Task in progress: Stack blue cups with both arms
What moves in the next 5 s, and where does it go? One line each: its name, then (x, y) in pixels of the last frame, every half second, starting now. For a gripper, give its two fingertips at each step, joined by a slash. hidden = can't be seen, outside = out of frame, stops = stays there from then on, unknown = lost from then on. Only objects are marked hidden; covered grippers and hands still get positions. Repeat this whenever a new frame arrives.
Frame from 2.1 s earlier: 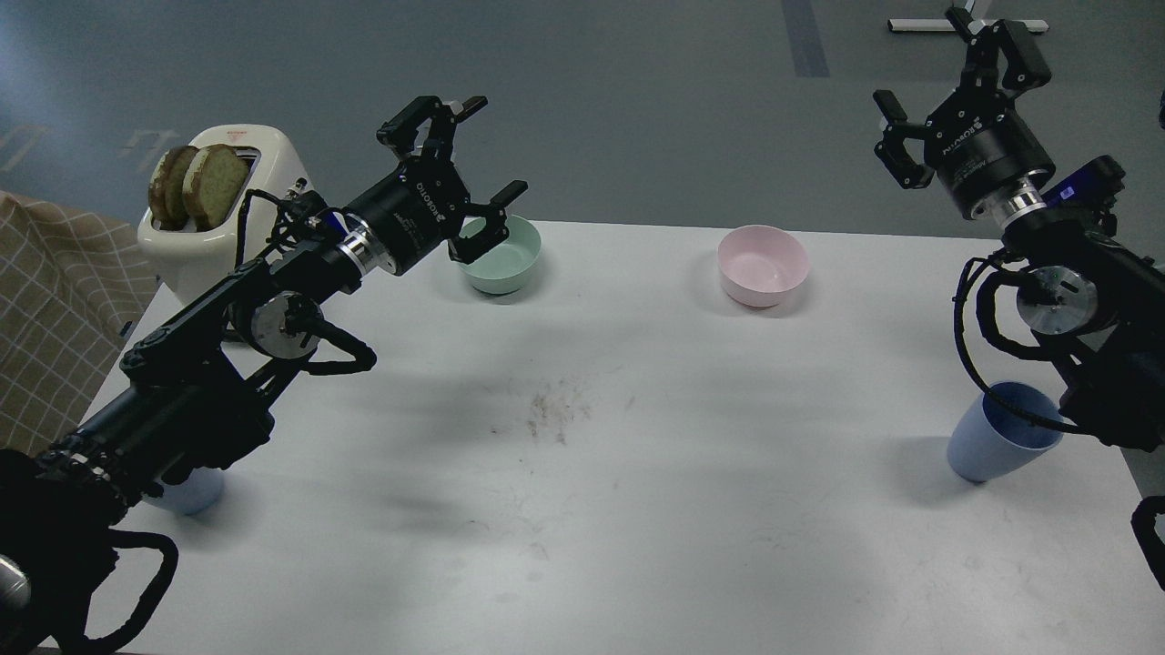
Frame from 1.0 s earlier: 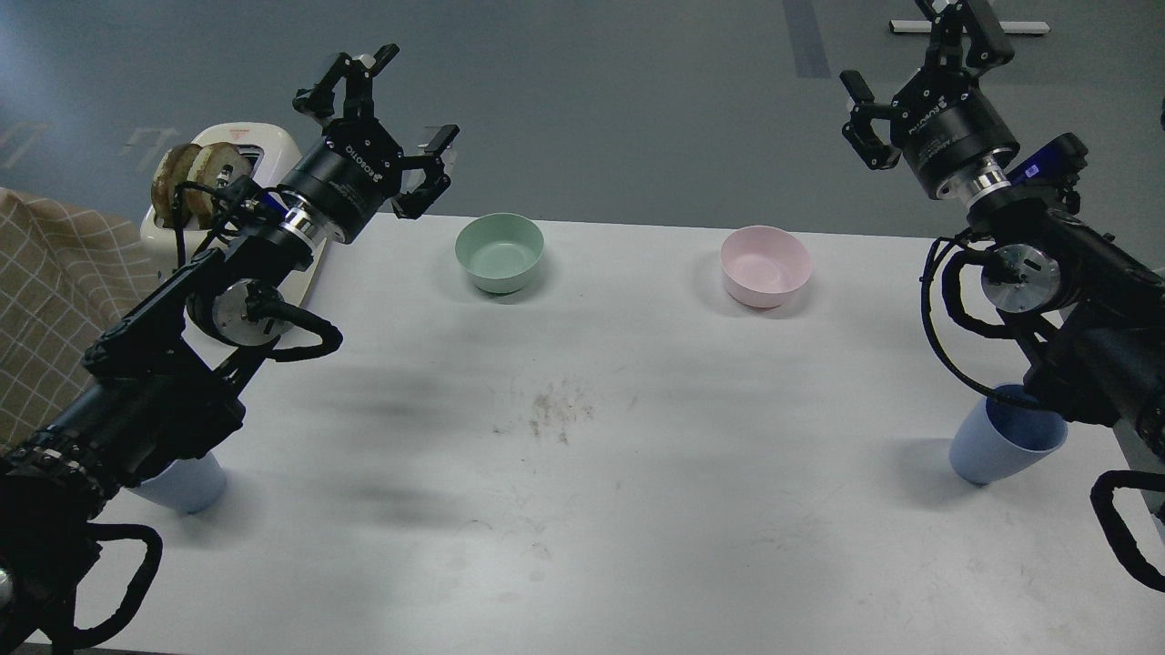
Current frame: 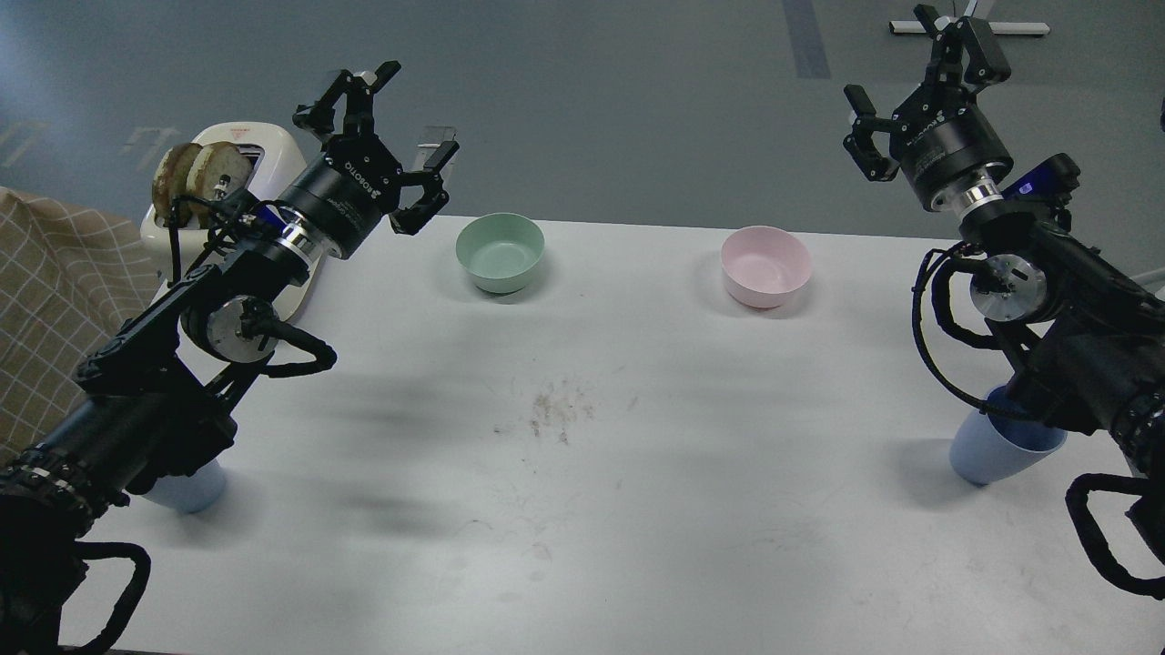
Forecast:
blue cup: (164, 462) (164, 462) (164, 462) (164, 462) (164, 462) (164, 462) (164, 462) (164, 462) (164, 462) (164, 461) (177, 442)
robot's left gripper: (399, 65)/(454, 138) (378, 52)/(432, 129) (391, 66)/(437, 142) (396, 68)/(442, 145) (396, 70)/(440, 146) (343, 92)/(337, 152) (231, 273)/(177, 272) (167, 426)/(102, 418) (147, 436)/(82, 428) (154, 441)/(120, 435) (141, 437)/(141, 437)
robot's right gripper: (924, 9)/(855, 82) outside/(853, 67) outside/(852, 73) (916, 4)/(848, 78) (913, 7)/(845, 80) (927, 8)/(859, 82) (912, 43)/(848, 113) (909, 49)/(845, 119) (914, 53)/(851, 123) (924, 49)/(859, 120) (931, 54)/(867, 124)

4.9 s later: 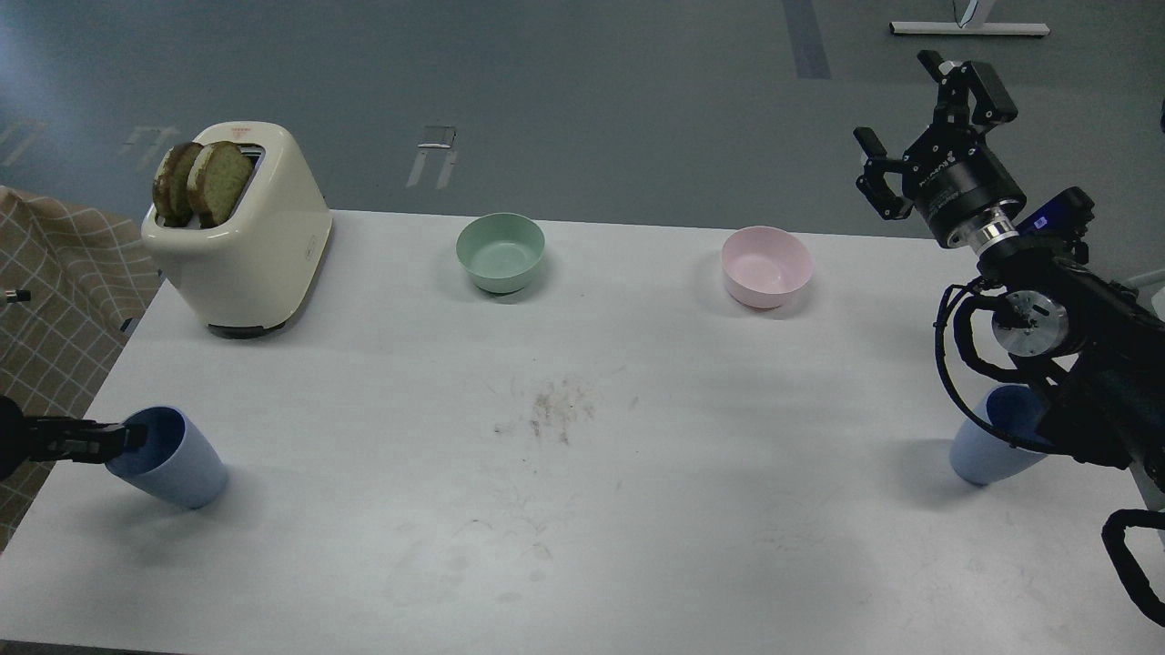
blue cup: (167, 457) (221, 379) (359, 332) (502, 355) (646, 378) (677, 400) (657, 405) stops
robot's left gripper: (142, 437)/(142, 437) (164, 383)/(164, 383) (365, 284)/(365, 284) (615, 260)/(615, 260) (695, 342)/(695, 342) (670, 375)/(670, 375) (654, 385)/(648, 372) (660, 404)/(633, 346) (675, 274)/(621, 233) (579, 53)/(540, 103) (544, 45)/(527, 113)
robot's right gripper: (930, 54)/(866, 124) (949, 27)/(880, 100) outside outside outside outside outside outside outside outside/(1085, 40) (1156, 269)/outside

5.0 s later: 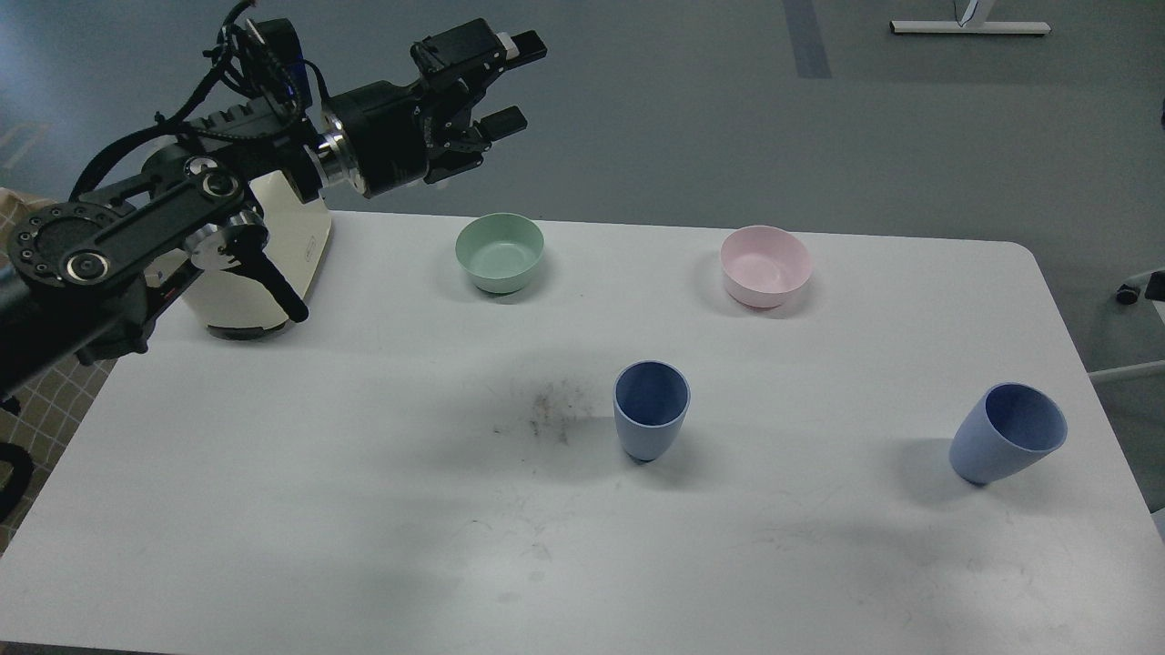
blue cup: (1007, 435) (1007, 435) (1007, 435) (1003, 438) (930, 312) (851, 198) (676, 285) (675, 332) (677, 354) (677, 368) (658, 387)
robot's left gripper: (546, 50)/(529, 117) (564, 57)/(550, 126) (561, 81)/(548, 149) (553, 94)/(540, 160) (551, 92)/(539, 159) (527, 87)/(515, 153) (513, 84)/(502, 150) (506, 84)/(494, 150) (504, 90)/(492, 156) stops
robot's right gripper: (1153, 288)/outside (1106, 384)/outside (1026, 414)/(1067, 428) (1020, 433)/(1020, 433) (1044, 314)/(1044, 314) (842, 195)/(842, 195) (680, 282)/(680, 282) (689, 315)/(689, 315) (691, 336)/(691, 336) (687, 353)/(689, 351) (675, 375)/(717, 326)

